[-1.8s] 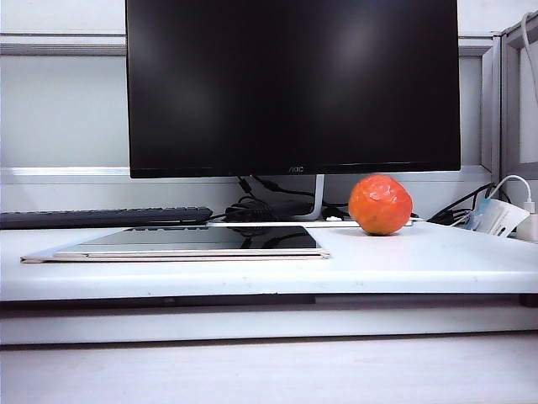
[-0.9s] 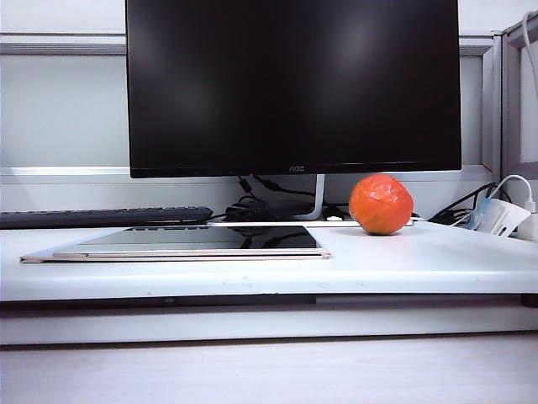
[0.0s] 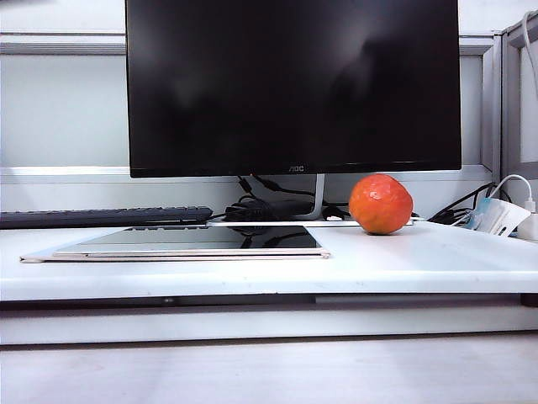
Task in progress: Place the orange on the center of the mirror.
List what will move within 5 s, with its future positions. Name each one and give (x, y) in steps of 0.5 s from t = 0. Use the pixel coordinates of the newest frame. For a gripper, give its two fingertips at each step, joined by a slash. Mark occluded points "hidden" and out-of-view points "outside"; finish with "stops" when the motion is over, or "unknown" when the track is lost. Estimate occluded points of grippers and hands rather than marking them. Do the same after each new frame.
orange: (380, 205) (380, 205) (380, 205) (356, 205) (340, 205) (334, 206) (330, 206) (326, 203) (289, 154) (246, 133) (214, 178)
robot's left gripper: (50, 2)/outside (151, 97)/(210, 81) (136, 128)/(197, 119) (134, 133)/(195, 125) (128, 144)/(190, 137) (125, 148)/(187, 142) (125, 149)/(186, 144) (117, 155)/(180, 152) (108, 147)/(172, 147) (112, 131)/(175, 130) (73, 155)/(138, 165)
robot's right gripper: outside (391, 112)/(436, 131) (354, 151)/(402, 165) (354, 191)/(402, 203) (330, 185)/(375, 198) (316, 200)/(361, 213) (311, 207)/(354, 219) (315, 205)/(347, 214) (302, 121)/(333, 135) (228, 128)/(262, 144) (202, 179)/(237, 191)

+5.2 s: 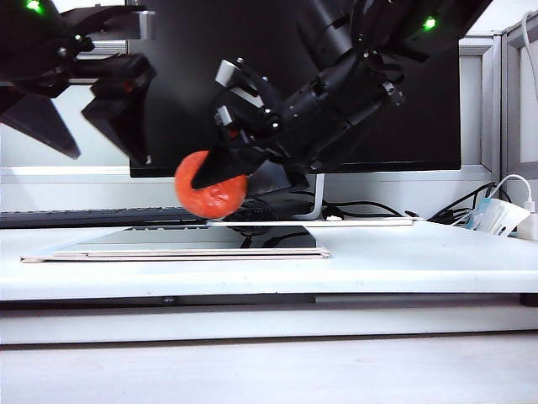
orange: (211, 184) (216, 198) (216, 202) (216, 202) (209, 201) (223, 201) (229, 201) (216, 202) stops
robot's left gripper: (79, 155)/(144, 162) (80, 156)/(145, 162) (75, 160)/(141, 167) (75, 160)/(141, 167) (75, 160)/(141, 168) (76, 151)/(143, 155) outside outside outside/(37, 48) outside/(2, 152) outside
robot's right gripper: (198, 184)/(234, 196) (205, 202)/(241, 210) (204, 208)/(240, 215) (196, 213)/(244, 223) (197, 191)/(244, 204) (252, 42)/(300, 62) outside outside (536, 96)/outside outside outside

